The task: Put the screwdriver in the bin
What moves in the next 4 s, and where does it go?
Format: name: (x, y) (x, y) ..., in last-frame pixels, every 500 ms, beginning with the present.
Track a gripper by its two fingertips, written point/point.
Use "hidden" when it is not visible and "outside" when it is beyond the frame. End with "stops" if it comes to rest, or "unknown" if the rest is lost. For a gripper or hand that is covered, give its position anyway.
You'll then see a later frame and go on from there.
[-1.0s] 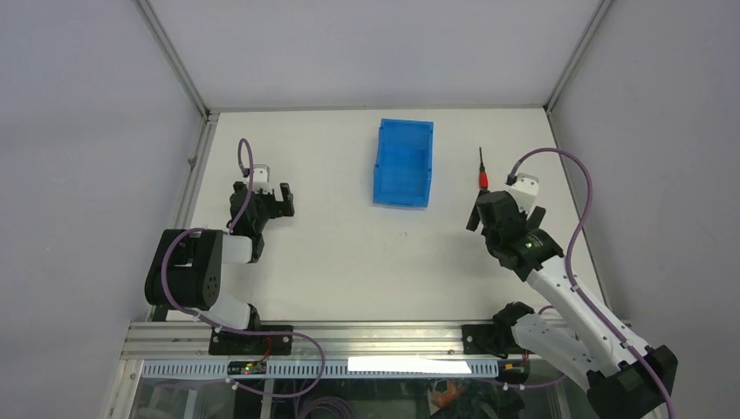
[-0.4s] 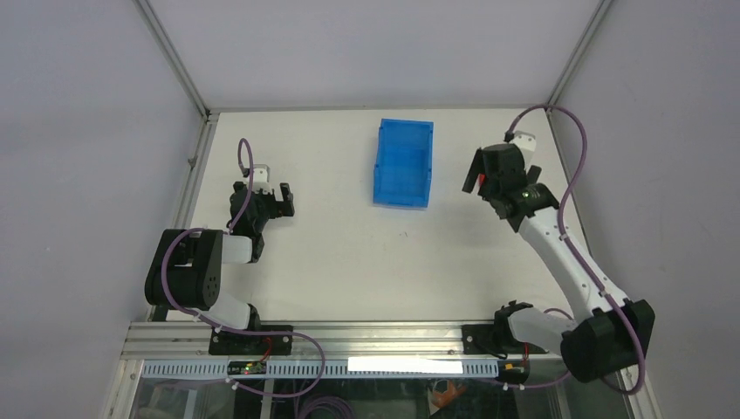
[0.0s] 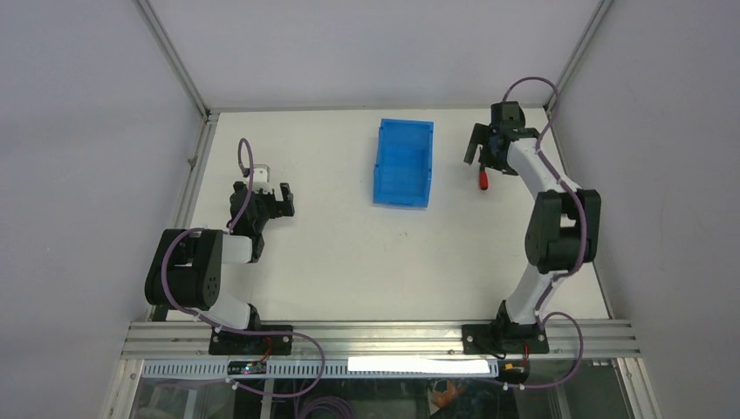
red-handled screwdriver: (482, 170) (480, 169) (487, 168) (424, 133) (400, 156) (407, 171) stops
robot's right gripper: (472, 162)/(503, 171) (475, 175)/(487, 178) (485, 176)/(487, 177) (427, 136)/(431, 136) (399, 159)/(403, 159) (394, 180)/(410, 177) (399, 142)/(434, 139) (500, 176)/(534, 188) (488, 168)/(520, 179)

